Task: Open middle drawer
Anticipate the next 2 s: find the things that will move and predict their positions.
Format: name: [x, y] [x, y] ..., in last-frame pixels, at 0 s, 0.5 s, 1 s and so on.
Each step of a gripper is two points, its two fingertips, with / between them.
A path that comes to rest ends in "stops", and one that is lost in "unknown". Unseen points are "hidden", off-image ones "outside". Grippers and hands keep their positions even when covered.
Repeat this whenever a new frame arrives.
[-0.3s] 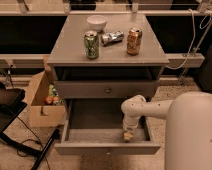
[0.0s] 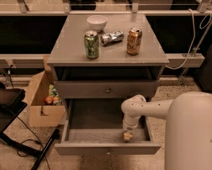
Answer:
robot gripper: [127, 141]/[126, 138] [130, 132]/[129, 129] [138, 118]/[137, 116] [152, 105]/[151, 103] [160, 101]/[158, 98]

